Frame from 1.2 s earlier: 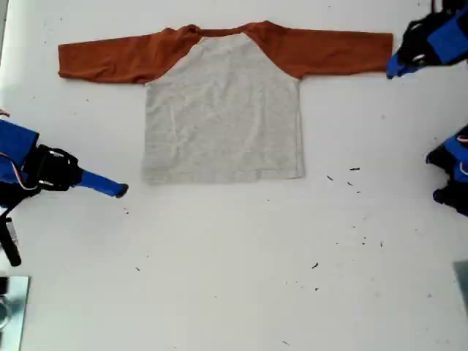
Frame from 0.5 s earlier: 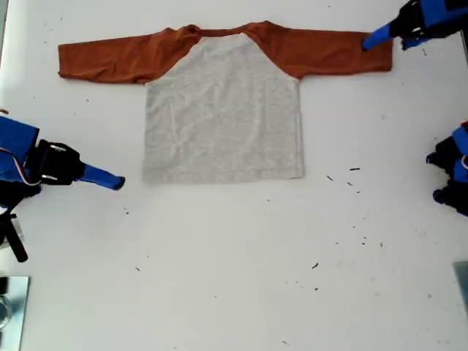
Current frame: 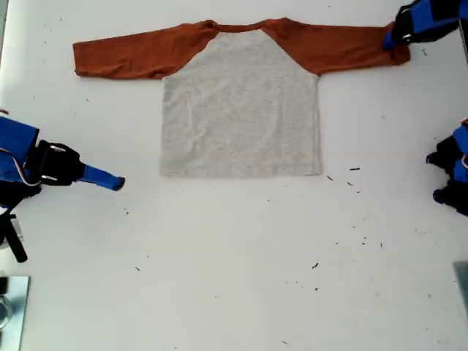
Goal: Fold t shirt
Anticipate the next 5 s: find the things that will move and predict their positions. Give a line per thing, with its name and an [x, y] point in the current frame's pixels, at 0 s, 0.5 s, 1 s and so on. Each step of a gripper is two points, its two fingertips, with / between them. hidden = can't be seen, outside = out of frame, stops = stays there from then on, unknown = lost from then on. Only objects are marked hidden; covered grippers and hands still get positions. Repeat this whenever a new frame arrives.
gray shirt with rust-orange sleeves: [241, 91] [237, 93] [233, 95] [230, 97] [230, 97] [230, 97] [230, 97] [229, 97] [230, 99] [241, 104] [241, 104]
robot's left gripper: [119, 188]/[119, 189] [118, 190]/[118, 190] [118, 190]/[119, 190] [121, 186]/[121, 186] [112, 146]/[112, 146] [78, 50]/[99, 34] [82, 68]/[104, 49] [86, 75]/[87, 74] [132, 51]/[132, 51] [219, 92]/[232, 91] [140, 126]/[141, 125]
robot's right gripper: [404, 37]/[400, 37] [339, 27]/[336, 28] [291, 80]/[268, 90] [365, 145]/[362, 145] [361, 151]/[358, 152] stops

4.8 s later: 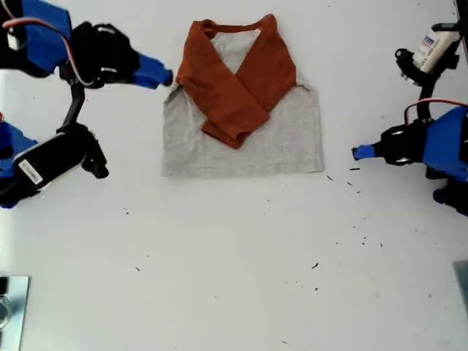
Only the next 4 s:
gray shirt with rust-orange sleeves: [241, 104] [241, 104] [241, 104] [241, 103] [242, 102] [241, 135] [233, 182] [219, 110] [218, 106]
robot's left gripper: [167, 86]/[171, 85] [133, 154]/[133, 154] [155, 139]/[183, 134] [156, 157]/[182, 155] [169, 165]/[171, 165] [173, 200]/[174, 200] [163, 246]/[163, 246] [137, 85]/[150, 76] [126, 113]/[130, 108]
robot's right gripper: [360, 154]/[358, 154] [360, 154]/[358, 154] [358, 134]/[321, 138] [336, 142]/[304, 148] [327, 151]/[320, 152] [320, 173]/[317, 174] [318, 193]/[315, 194] [328, 73]/[313, 64] [360, 103]/[346, 95]

